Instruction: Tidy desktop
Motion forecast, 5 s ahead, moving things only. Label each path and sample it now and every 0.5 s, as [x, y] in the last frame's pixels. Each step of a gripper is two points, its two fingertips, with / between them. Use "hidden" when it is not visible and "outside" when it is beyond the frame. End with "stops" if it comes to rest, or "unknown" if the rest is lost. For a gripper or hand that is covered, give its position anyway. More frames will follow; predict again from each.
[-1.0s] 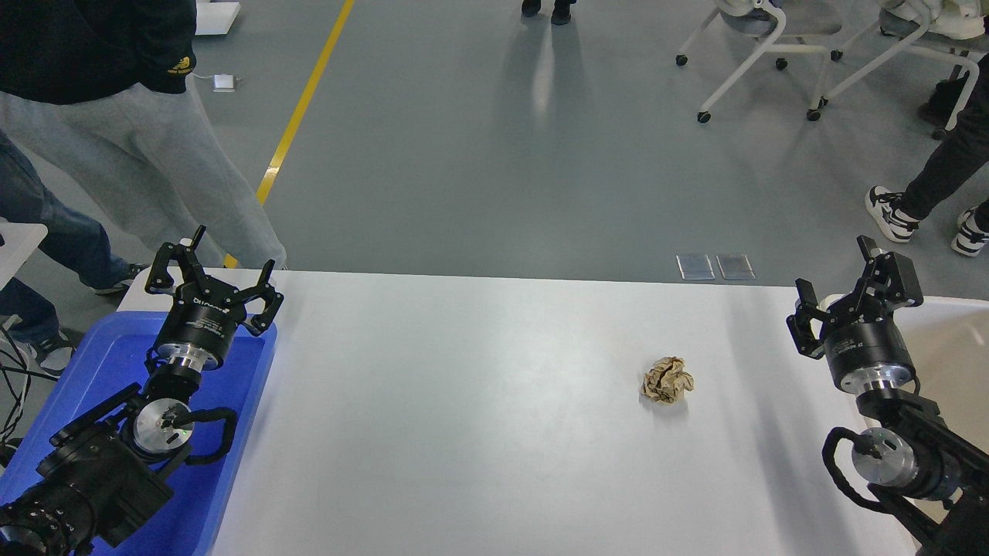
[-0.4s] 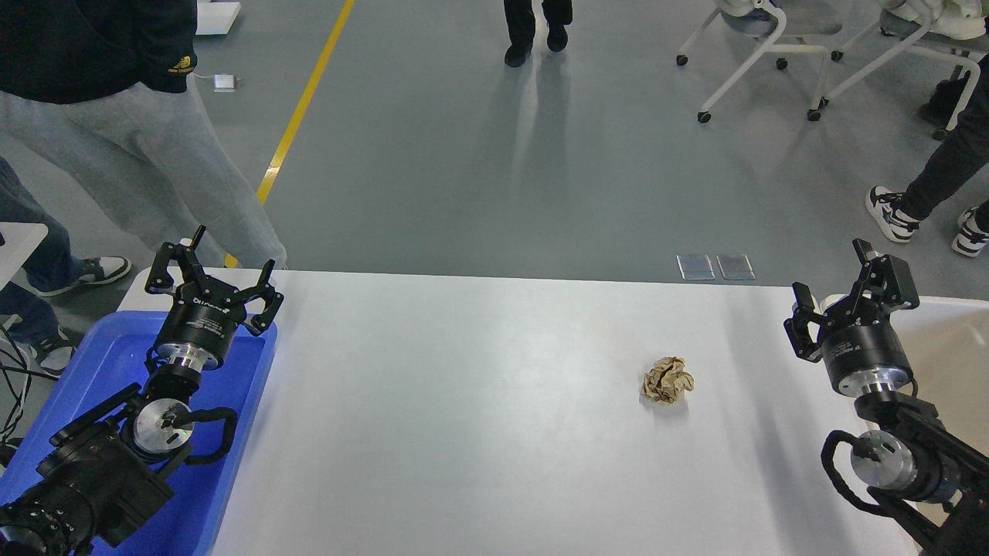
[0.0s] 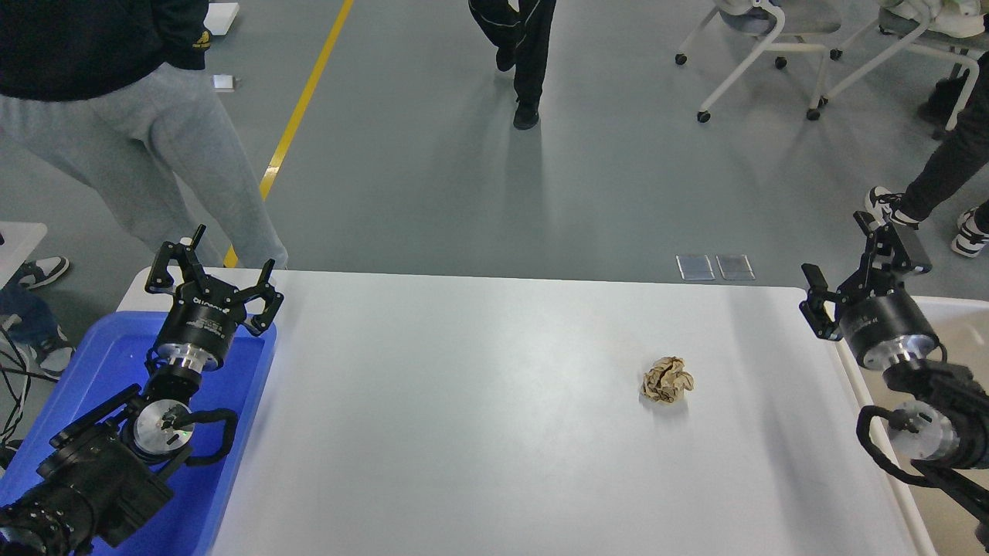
crumpled brown paper ball: [668, 380] [668, 380] [668, 380] [668, 380] [668, 380] [668, 380] [668, 379] [664, 373] [658, 357] [657, 328] [677, 252]
robot's right gripper: [868, 209]/[820, 256] [770, 192]/[760, 251] [667, 256]/[706, 286] [611, 345]/[661, 339] [626, 348]/[675, 333] [628, 365]/[676, 349] [632, 370]/[676, 358] [652, 361]/[652, 361] [636, 359]/[636, 359] [649, 316]/[649, 316] [667, 239]/[667, 239]

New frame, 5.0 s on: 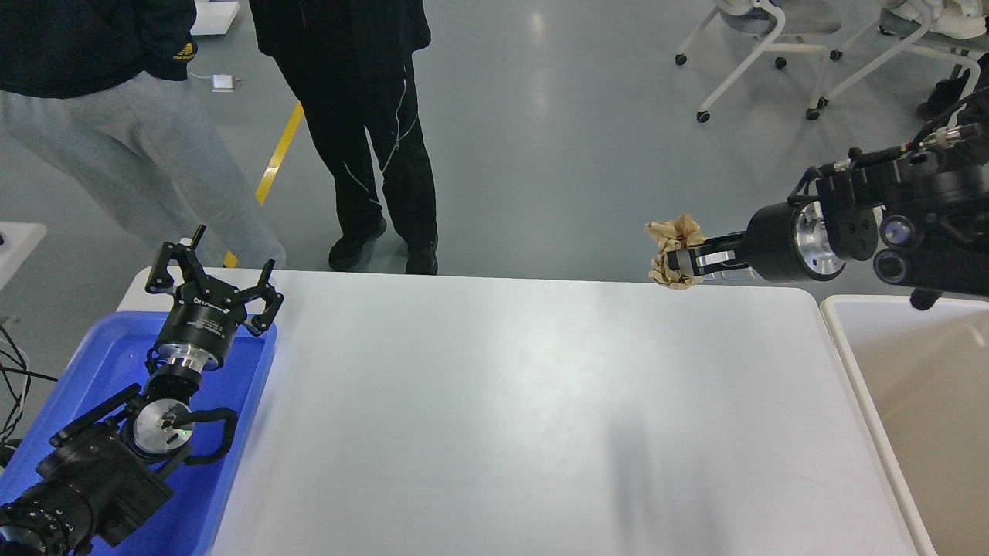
crumpled brown paper ball: [675, 253] [722, 225] [854, 230] [930, 285] [986, 347] [981, 385] [977, 400] [981, 406] hidden hidden hidden
robot's right gripper: [666, 241]/[666, 241] [710, 213]/[710, 213] [875, 220]/[875, 220] outside outside outside outside outside outside [978, 338]/[969, 396] [961, 253]/[907, 301]

